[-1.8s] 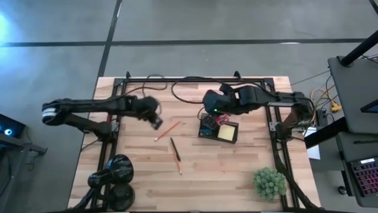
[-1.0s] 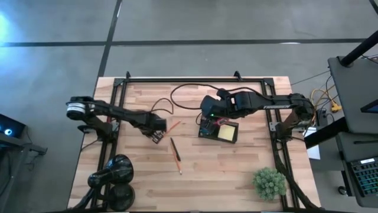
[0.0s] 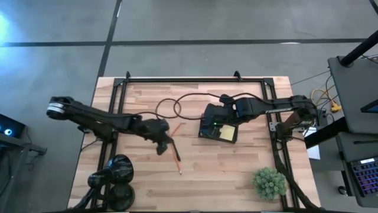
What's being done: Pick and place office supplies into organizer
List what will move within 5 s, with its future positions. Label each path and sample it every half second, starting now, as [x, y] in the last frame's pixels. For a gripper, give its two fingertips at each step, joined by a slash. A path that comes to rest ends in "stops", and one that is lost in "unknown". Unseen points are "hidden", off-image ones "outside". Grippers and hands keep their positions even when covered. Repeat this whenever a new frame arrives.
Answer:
robot's left gripper: [174, 141]/[174, 141] [160, 145]/[160, 145] [170, 148]/[170, 148] [165, 131]/[165, 131] [159, 136]/[159, 136] [159, 146]/[159, 146] [162, 149]/[162, 149] [163, 150]/[163, 150] [163, 149]/[163, 149] [163, 149]/[163, 149] [162, 147]/[165, 150]
robot's right gripper: [211, 118]/[213, 115] [211, 117]/[212, 114] [211, 117]/[213, 115] [199, 118]/[200, 115] [185, 116]/[185, 115] [175, 115]/[175, 115] [170, 118]/[170, 118] stops

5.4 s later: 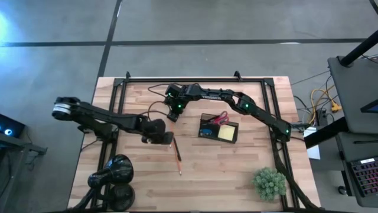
orange pencil: [172, 131] [172, 131] [172, 131] [172, 131] [172, 131] [171, 131] [170, 131] [169, 132] [166, 111] [182, 100] [192, 106]
robot's left gripper: [166, 143]/[170, 143] [172, 144]/[176, 144] [170, 144]/[174, 144] [172, 142]/[174, 142] [171, 141]/[174, 141] [172, 142]/[174, 142] [171, 142]/[173, 142] [170, 143]/[170, 143] [149, 110]/[149, 111] [179, 83]/[178, 83] [188, 98]/[188, 99]
robot's right gripper: [171, 119]/[171, 119] [171, 119]/[171, 119] [171, 119]/[171, 119] [171, 119]/[171, 119] [171, 119]/[171, 119] [171, 119]/[171, 119] [171, 120]/[171, 120] [173, 110]/[173, 110] [206, 83]/[206, 83] [247, 85]/[247, 85] [254, 93]/[254, 93]

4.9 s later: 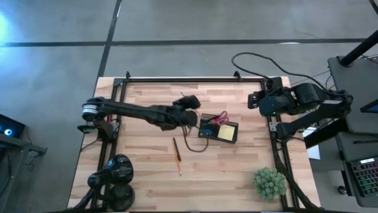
orange pencil: [191, 105] [196, 109] [201, 113] [203, 114] [204, 115] [204, 115] [204, 115] [204, 116] [205, 117] [206, 118] [206, 121]
robot's left gripper: [187, 96]/[186, 96] [195, 98]/[194, 99] [200, 104]/[199, 104] [202, 101]/[200, 103] [194, 85]/[193, 87] [184, 84]/[185, 86] [190, 97]/[191, 98] [196, 101]/[196, 102] [195, 99]/[196, 101] [197, 102]/[198, 104] [192, 107]/[192, 109]

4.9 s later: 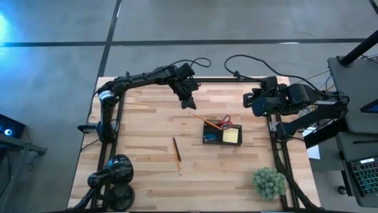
orange pencil: [206, 121] [206, 121] [206, 121] [207, 123] [207, 123] [207, 124] [207, 124] [206, 123] [202, 117] stops
robot's left gripper: [196, 107]/[196, 108] [189, 110]/[188, 112] [191, 109]/[190, 112] [190, 112]/[189, 115] [191, 115]/[189, 118] [192, 116]/[191, 119] [192, 116]/[191, 119] [192, 116]/[192, 116] [189, 106]/[189, 106] [190, 104]/[190, 104] [191, 99]/[191, 99]
robot's right gripper: [253, 89]/[253, 89] [253, 89]/[253, 89] [253, 89]/[253, 89] [253, 89]/[253, 89] [253, 90]/[253, 90] [253, 91]/[253, 91] [253, 91]/[253, 90] [253, 90]/[253, 90] [253, 91]/[253, 91] [252, 93]/[252, 93] [251, 97]/[251, 97]

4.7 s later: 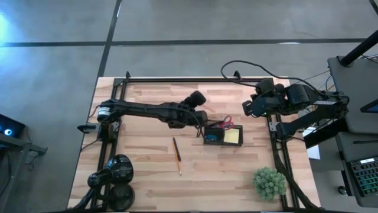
orange pencil: [200, 115] [201, 118] [203, 121] [205, 123] [207, 123] stops
robot's left gripper: [191, 98]/[191, 98] [191, 108]/[191, 108] [191, 109]/[191, 109] [198, 113]/[197, 113] [202, 116]/[200, 117] [203, 112]/[199, 116] [173, 129]/[174, 134] [177, 157]/[174, 161] [184, 162]/[179, 165] [186, 164]/[181, 166] [184, 165]/[180, 167]
robot's right gripper: [252, 96]/[252, 96] [251, 98]/[251, 98] [252, 105]/[252, 105] [252, 106]/[252, 106] [252, 106]/[252, 106] [252, 106]/[252, 106] [253, 105]/[253, 105] [253, 104]/[253, 104] [253, 104]/[253, 104] [254, 109]/[254, 109] [254, 109]/[254, 109]

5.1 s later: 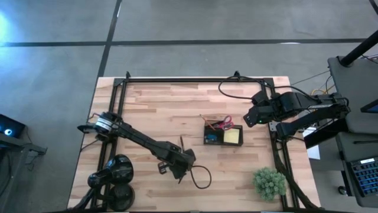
orange pencil: [178, 158] [178, 157] [191, 146] [196, 145] stops
robot's left gripper: [183, 165]/[180, 166] [183, 165]/[183, 165] [207, 126]/[207, 126] [195, 136]/[195, 136] [190, 141]/[188, 146] [190, 141]/[188, 146] [190, 141]/[188, 146] [192, 143]/[191, 147] [195, 144]/[194, 148] stops
robot's right gripper: [254, 109]/[254, 109] [254, 109]/[254, 109] [256, 101]/[256, 101] [260, 97]/[260, 97] [259, 99]/[259, 99] stops

